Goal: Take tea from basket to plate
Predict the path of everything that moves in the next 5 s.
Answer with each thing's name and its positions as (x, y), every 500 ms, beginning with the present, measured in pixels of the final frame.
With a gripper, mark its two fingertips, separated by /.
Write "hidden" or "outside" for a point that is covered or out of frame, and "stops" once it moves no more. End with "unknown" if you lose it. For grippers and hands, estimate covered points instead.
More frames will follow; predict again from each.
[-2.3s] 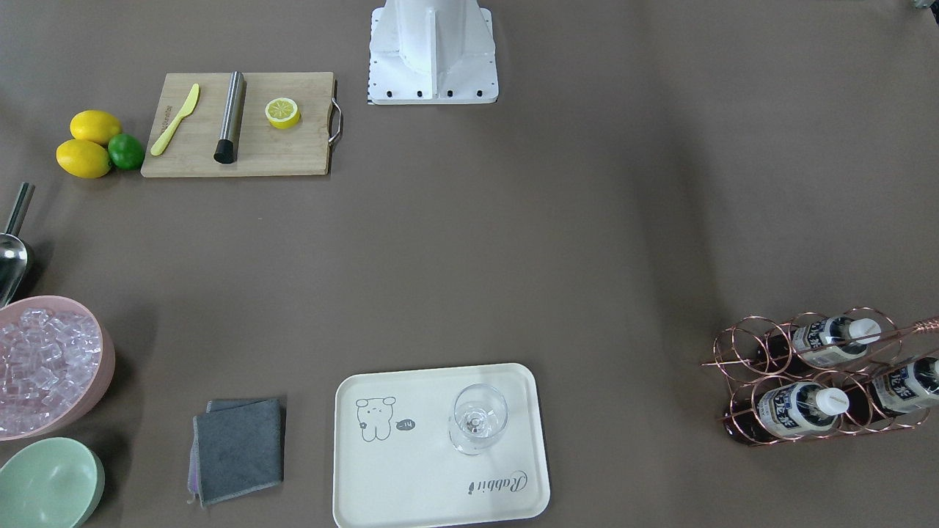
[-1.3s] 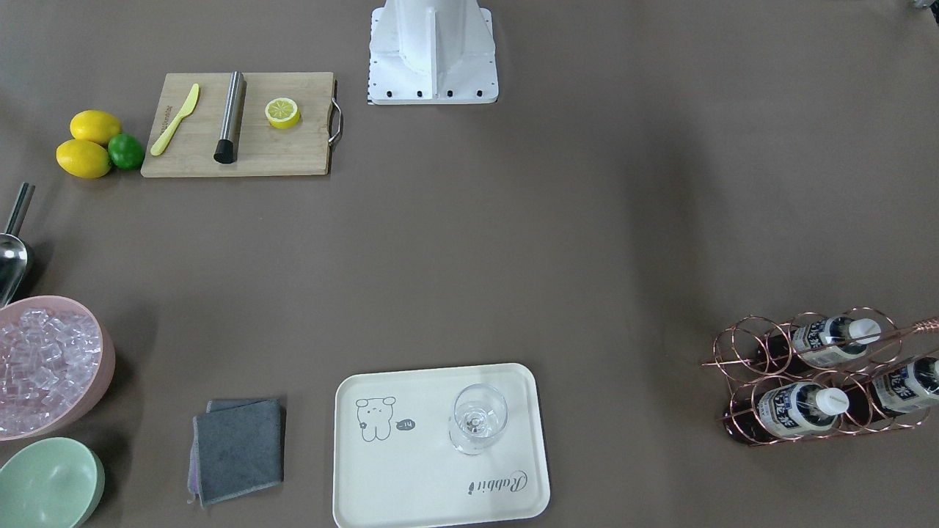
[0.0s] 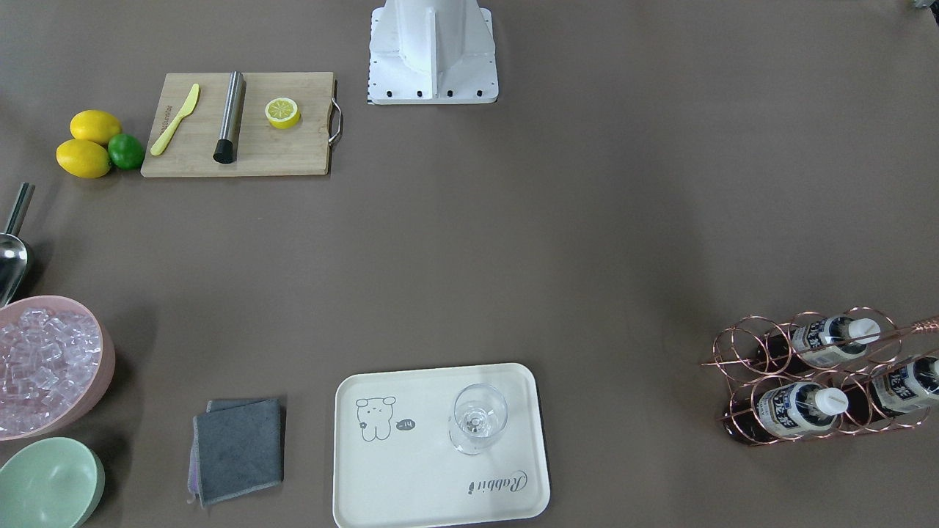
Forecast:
copper wire bottle basket: (822, 375) (822, 375) (822, 375) (822, 375) (822, 375) (815, 361) (771, 297) (727, 232) (666, 195) (588, 185) (510, 176)
tea bottle with white cap: (784, 412) (784, 412) (784, 412) (784, 412) (785, 412) (780, 399) (735, 335) (690, 271) (628, 234) (548, 224) (469, 214)
tea bottle with white cap: (816, 345) (816, 345) (816, 345) (816, 345) (816, 344) (811, 330) (768, 262) (726, 194) (665, 157) (587, 152) (509, 147)
tea bottle with white cap: (895, 390) (895, 390) (895, 390) (895, 390) (896, 389) (891, 374) (852, 310) (813, 245) (753, 208) (670, 199) (587, 190)
robot's left gripper: outside outside/(909, 274) outside/(894, 296) outside/(909, 288) outside/(925, 296) outside outside/(931, 198) (881, 121)/(866, 104) (750, 85)/(739, 69) (613, 83)/(604, 66) (524, 91)/(517, 75)

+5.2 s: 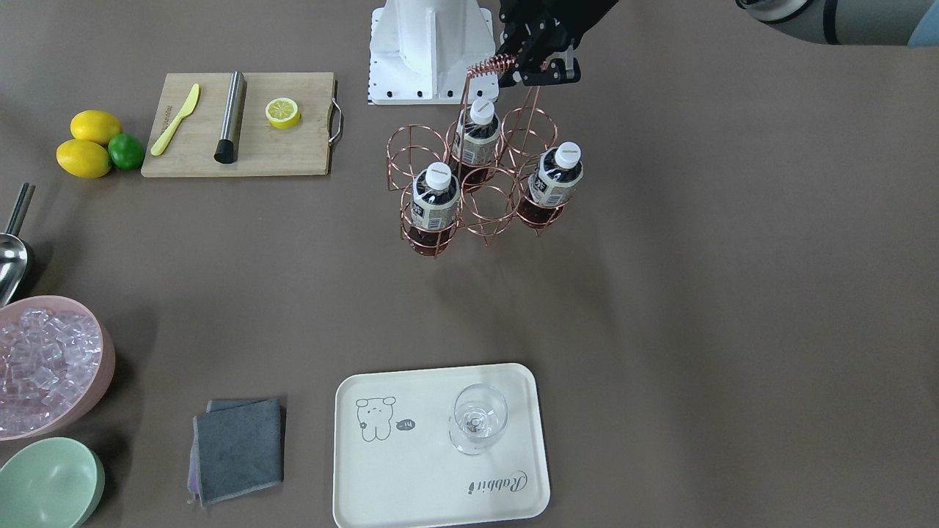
copper wire bottle basket: (475, 172) (461, 181) (446, 190) (436, 196) (436, 195) (437, 194) (438, 194) (440, 197) (442, 199) (431, 199) (413, 198)
tea bottle with white cap: (433, 210) (416, 216) (400, 223) (389, 227) (387, 227) (386, 226) (385, 224) (384, 219) (383, 214) (368, 262) (346, 332)
tea bottle with white cap: (474, 145) (456, 153) (439, 161) (427, 166) (428, 166) (428, 167) (428, 168) (428, 171) (428, 174) (424, 172) (417, 169)
tea bottle with white cap: (550, 186) (531, 192) (512, 197) (499, 200) (498, 199) (498, 197) (498, 197) (501, 197) (504, 198) (498, 203) (489, 211)
robot's left gripper: (496, 92)/(489, 75) (445, 107)/(439, 92) (436, 121)/(430, 105) (433, 122)/(428, 107) (429, 127)/(424, 112) (429, 124)/(423, 109) (432, 125)/(427, 110) (434, 126)/(429, 111) (435, 124)/(429, 109) (435, 124)/(429, 109) (445, 116)/(439, 101)
robot's right gripper: outside outside (154, 201)/(94, 178) (258, 190)/(200, 168) (337, 219)/(283, 198) (380, 213)/(328, 193) (392, 208)/(348, 191) (387, 203)/(368, 196) (369, 203)/(349, 194) (333, 220)/(312, 209) (324, 326)/(303, 314)

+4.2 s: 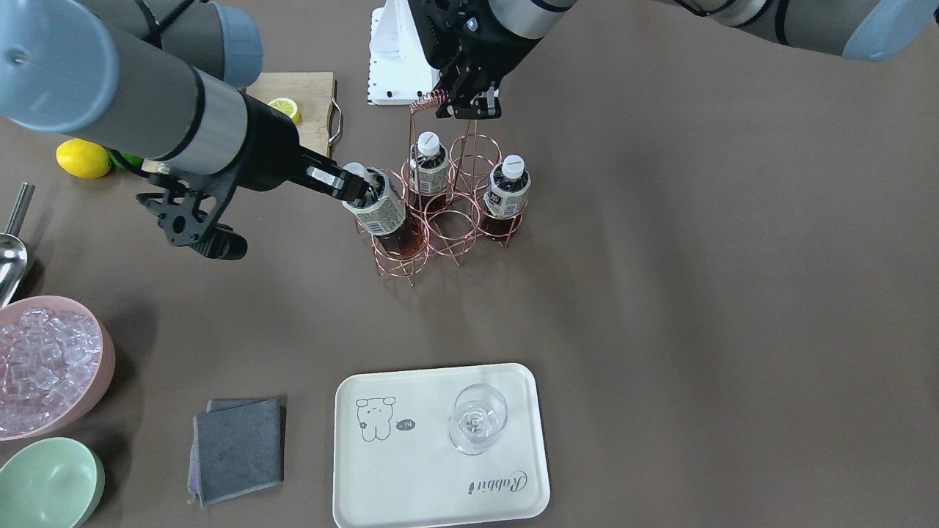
copper wire bottle basket: (443, 199) (425, 199) (420, 198) (509, 204) (624, 264) (739, 324) (807, 358) (802, 359) (808, 385) (815, 412) (812, 414)
tea bottle with white cap: (383, 213) (361, 283) (345, 351) (368, 398) stops
tea bottle with white cap: (428, 175) (421, 171) (426, 169) (512, 172) (624, 230) (735, 288) (806, 321) (809, 322) (816, 346) (822, 370) (816, 380)
tea bottle with white cap: (505, 198) (495, 206) (499, 212) (597, 207) (710, 264) (824, 321) (889, 361) (880, 378) (887, 408) (894, 437) (894, 446)
robot's left gripper: (435, 124)/(429, 109) (435, 124)/(430, 109) (454, 108)/(448, 92) (583, 117)/(573, 100) (752, 156)/(737, 139) (902, 234)/(885, 217) outside outside outside outside outside
robot's right gripper: (356, 203)/(336, 194) (334, 251)/(313, 238) (324, 349)/(302, 337) (362, 392)/(339, 386) (390, 392)/(337, 387) (380, 350)/(306, 345) (222, 286)/(152, 288) outside outside outside outside

